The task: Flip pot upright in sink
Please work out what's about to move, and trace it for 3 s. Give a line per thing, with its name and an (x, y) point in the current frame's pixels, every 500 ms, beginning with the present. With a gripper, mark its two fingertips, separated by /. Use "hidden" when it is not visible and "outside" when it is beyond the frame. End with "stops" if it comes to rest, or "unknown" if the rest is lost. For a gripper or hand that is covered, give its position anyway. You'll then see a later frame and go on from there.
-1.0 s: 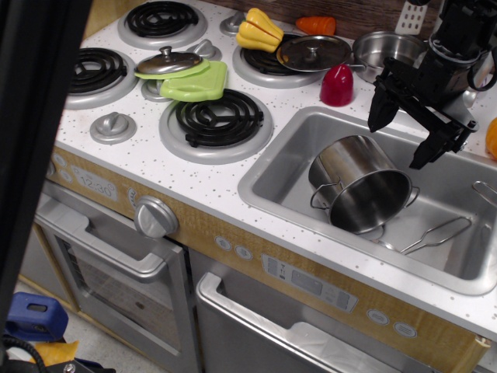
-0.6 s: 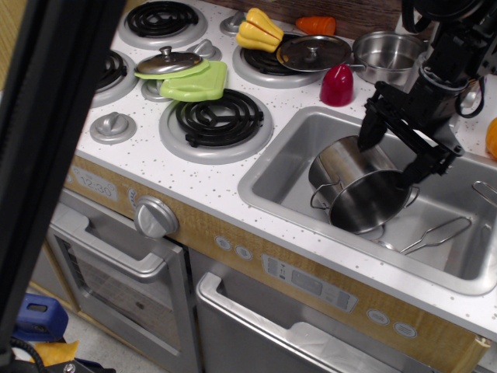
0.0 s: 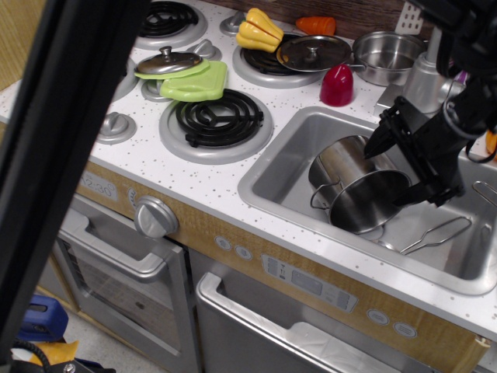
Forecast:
stainless steel two-handled pot: (360, 184) (360, 184) (360, 184) (352, 175) (354, 174) (359, 183) (363, 190)
black robot gripper: (367, 156)/(394, 204) (356, 147)/(384, 194) (346, 138)/(374, 184) (348, 140)/(359, 155) (331, 139)/(342, 148) (326, 146)/(342, 156) (316, 148)/(349, 173)

